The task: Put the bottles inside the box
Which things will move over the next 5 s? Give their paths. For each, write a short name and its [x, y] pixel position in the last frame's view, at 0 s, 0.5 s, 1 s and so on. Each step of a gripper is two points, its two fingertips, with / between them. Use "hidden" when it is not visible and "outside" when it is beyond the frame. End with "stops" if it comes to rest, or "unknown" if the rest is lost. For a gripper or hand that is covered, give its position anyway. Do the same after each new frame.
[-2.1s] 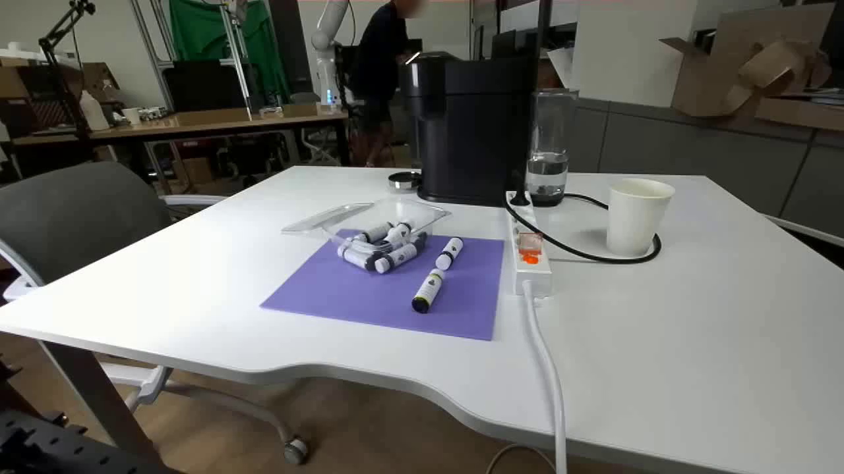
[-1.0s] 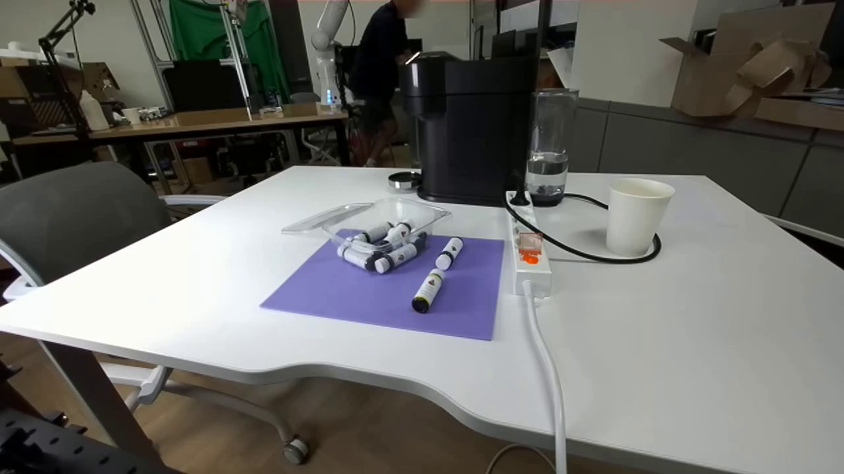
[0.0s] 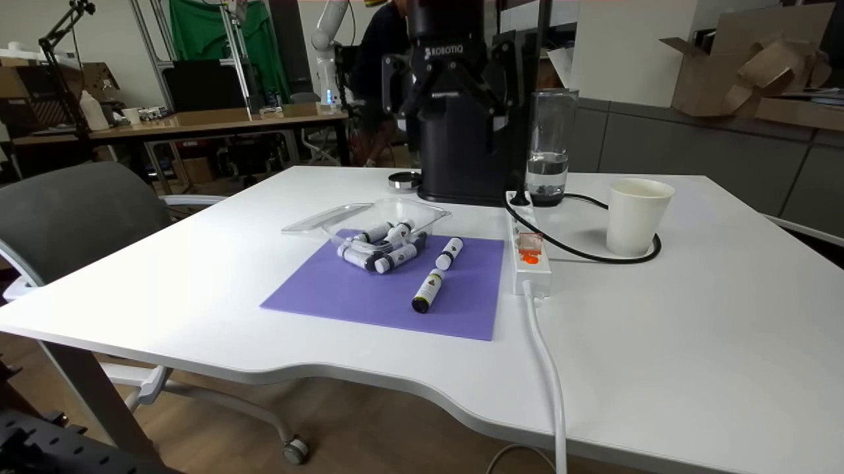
small white bottle with black cap: [429, 290] [429, 290] [429, 290] [429, 290] [429, 290] [435, 273] [438, 207] [407, 176] [393, 196] [391, 220] [390, 234]
gripper: [489, 155]/[419, 154] [469, 229]/[400, 228] [457, 274]/[389, 272] [465, 291]/[401, 288] [453, 299]/[416, 297] [444, 281]/[428, 280] [448, 206]/[432, 204] [416, 174]/[401, 173] [404, 195]/[389, 193] [400, 223]/[386, 221] [400, 230]/[385, 228]

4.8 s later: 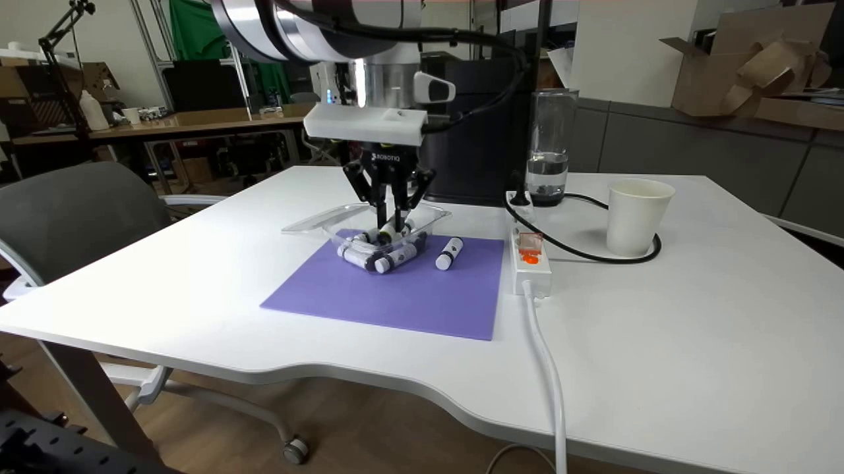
gripper: [400, 230]/[385, 227] [408, 226]/[378, 221] [426, 187]/[375, 182] [472, 177]/[416, 174] [497, 212]/[437, 209] [502, 218]/[441, 218] [501, 256]/[443, 258] [487, 263]/[431, 265] [483, 253]/[429, 255] [475, 259]/[448, 260] [470, 263]/[455, 264]

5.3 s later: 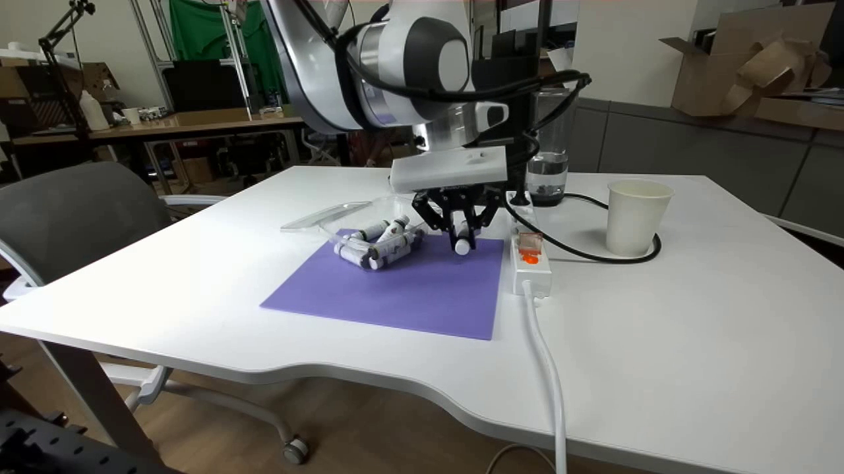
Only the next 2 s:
small white bottle with white cap: [460, 234] [437, 199] [413, 211] [389, 227] [379, 231]
gripper: [473, 247]/[458, 248] [452, 208]/[436, 210] [417, 215]/[402, 216] [398, 228]/[381, 229] [407, 225]/[363, 228]

